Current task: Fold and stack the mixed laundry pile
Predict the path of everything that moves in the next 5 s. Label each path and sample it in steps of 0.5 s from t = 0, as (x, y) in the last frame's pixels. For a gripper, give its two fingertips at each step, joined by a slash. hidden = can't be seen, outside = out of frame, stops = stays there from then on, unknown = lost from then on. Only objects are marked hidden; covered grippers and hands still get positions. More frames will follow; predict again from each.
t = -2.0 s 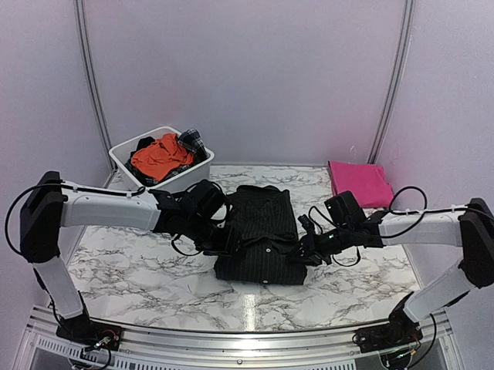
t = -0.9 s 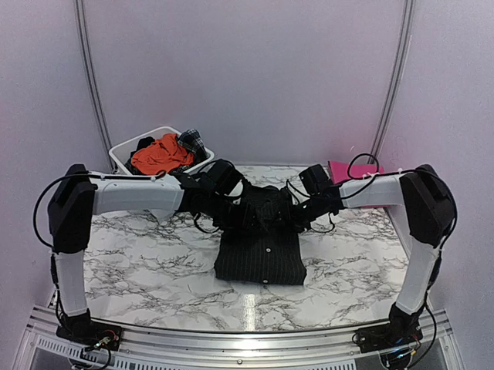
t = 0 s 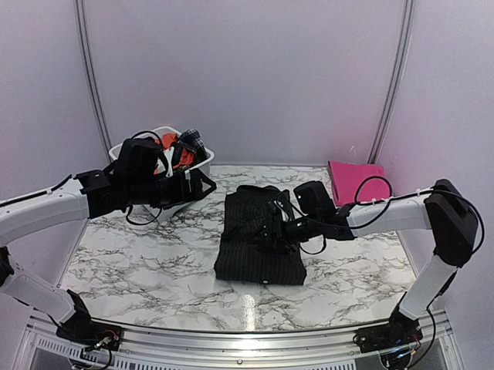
robot's left gripper: (190, 195)/(215, 187) (207, 248)/(230, 245) (237, 280)/(249, 276) (226, 284)/(236, 282) (239, 260)/(244, 259) (236, 261)/(241, 259) (247, 245)/(252, 243) (239, 240)/(253, 234) (187, 179)/(211, 180) (222, 267)/(235, 300) (235, 297)/(236, 309)
robot's right gripper: (247, 241)/(257, 248) (251, 261)/(260, 268) (260, 277)/(269, 285) (262, 265)/(269, 271) (255, 263)/(259, 265) (258, 265)/(262, 267) (251, 254)/(255, 257) (246, 281)/(249, 284) (242, 219)/(255, 221) (258, 227)/(270, 227) (248, 250)/(254, 250)

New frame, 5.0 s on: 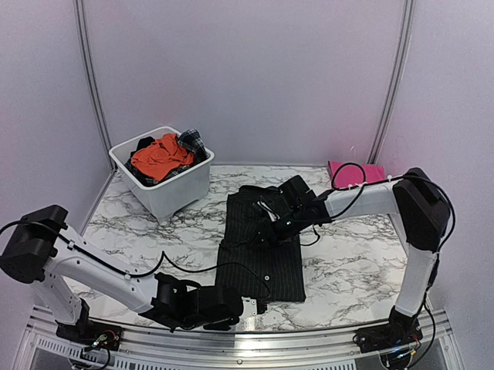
dark pinstriped shirt: (259, 245) (259, 247) (256, 262) (255, 280) (256, 286) (258, 281) (259, 275) (260, 269) (261, 264) (262, 262) (264, 259)
robot's left gripper: (234, 296)/(235, 310) (239, 298)/(239, 298) (236, 305)/(236, 305) (235, 288)/(235, 288) (237, 276)/(237, 276) (244, 248)/(244, 248) (247, 240)/(247, 240) (247, 238)/(247, 238) (253, 224)/(253, 224) (253, 225)/(253, 225) (257, 220)/(257, 220)
robot's right gripper: (247, 247)/(254, 247) (248, 256)/(253, 256) (243, 273)/(247, 272) (243, 298)/(246, 295) (259, 227)/(266, 226) (257, 250)/(262, 249) (255, 227)/(261, 227) (264, 240)/(265, 240) (264, 244)/(265, 243) (281, 199)/(289, 200) (292, 225)/(302, 227)

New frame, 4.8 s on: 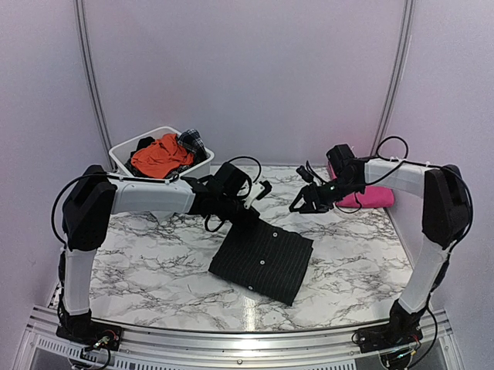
dark pinstriped shirt: (263, 260) (265, 258) (270, 255) (267, 256) (249, 260) (250, 259) (254, 260) (269, 258) (257, 259) (245, 261) (246, 259)
robot's left gripper: (257, 221)/(257, 221) (258, 220)/(258, 220) (260, 214)/(261, 214) (242, 215)/(254, 222) (205, 226)/(222, 228) (211, 228)/(229, 228) (231, 227)/(233, 227) (235, 218)/(237, 218) (216, 218)/(234, 218) (217, 227)/(231, 229) (230, 230)/(238, 230)
robot's right gripper: (291, 209)/(300, 211) (298, 237)/(302, 238) (305, 227)/(305, 227) (304, 237)/(304, 237) (277, 236)/(277, 236) (278, 226)/(278, 226) (282, 228)/(282, 228) (306, 237)/(306, 237) (287, 236)/(287, 236) (275, 226)/(286, 222) (266, 245)/(273, 246)

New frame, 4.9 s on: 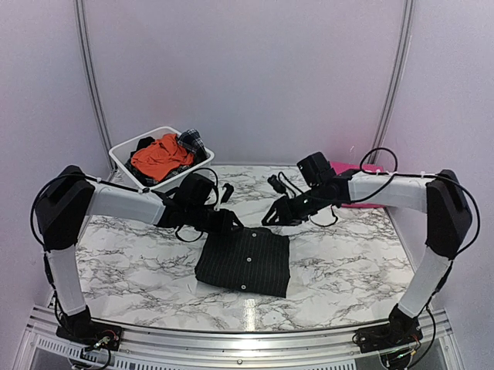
dark pinstriped shirt: (245, 261) (251, 256) (257, 254) (255, 257) stops
robot's left gripper: (232, 227)/(242, 228) (219, 230)/(237, 228) (198, 198)/(219, 193) (183, 211)/(205, 205) (209, 230)/(228, 227) (237, 273)/(253, 265) (231, 245)/(245, 236) (225, 235)/(243, 225) (224, 216)/(249, 226) (282, 273)/(288, 290) (289, 283)/(289, 284)
robot's right gripper: (264, 222)/(271, 223) (272, 232)/(280, 234) (238, 252)/(244, 256) (220, 269)/(226, 280) (247, 236)/(252, 250) (275, 267)/(282, 281) (265, 230)/(271, 242) (255, 226)/(264, 237) (265, 199)/(273, 210) (305, 238)/(315, 252) (309, 256)/(320, 273)

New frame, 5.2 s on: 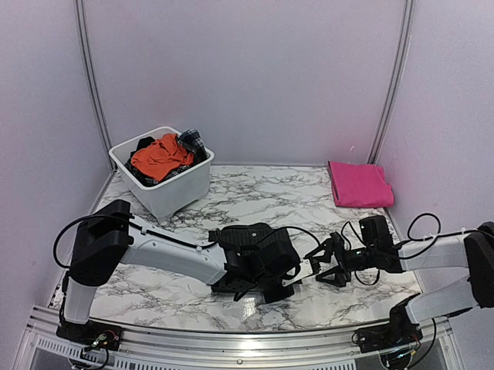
dark pinstriped shirt: (253, 259) (256, 261) (259, 263) (295, 244) (341, 217) (301, 247) (286, 258) (283, 259) (264, 261) stops
robot's left gripper: (289, 283)/(289, 283) (296, 275)/(296, 275) (287, 267)/(294, 282) (240, 225)/(267, 248) (212, 223)/(241, 240) (188, 219)/(218, 230) (195, 232)/(224, 239) (249, 258)/(270, 266) (208, 263)/(224, 265) (241, 234)/(260, 241) (224, 220)/(239, 222)
robot's right gripper: (306, 258)/(316, 277) (283, 250)/(291, 268) (279, 255)/(279, 255) (307, 232)/(307, 232) (352, 186)/(352, 186) (272, 254)/(275, 251) (271, 208)/(286, 209) (288, 267)/(300, 269) (286, 235)/(296, 239) (308, 281)/(314, 286) (312, 244)/(320, 251)

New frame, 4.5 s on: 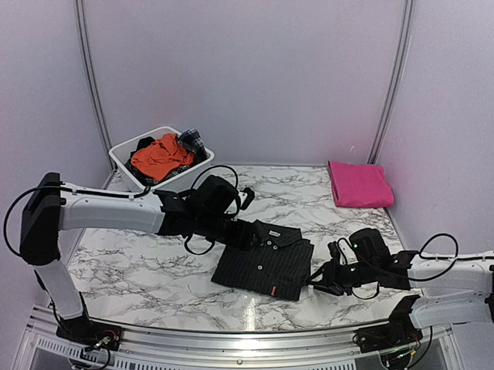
dark pinstriped shirt: (264, 261) (264, 261) (264, 261) (264, 260) (263, 255) (261, 248) (260, 247) (260, 247) (259, 246) stops
robot's left gripper: (240, 234)/(259, 240) (224, 221)/(239, 223) (229, 228)/(242, 230) (234, 230)/(240, 231) (235, 226)/(235, 226) (224, 223)/(224, 223) (215, 215)/(236, 222) (271, 251)/(279, 269) (279, 259)/(285, 278) (284, 270)/(288, 284) (286, 270)/(287, 271)
robot's right gripper: (308, 280)/(314, 285) (311, 244)/(319, 250) (304, 244)/(310, 247) (307, 249)/(307, 249) (303, 231)/(303, 231) (300, 232)/(300, 232) (291, 208)/(303, 213) (305, 252)/(311, 255) (299, 257)/(299, 257) (288, 263)/(288, 263) (296, 251)/(307, 260)

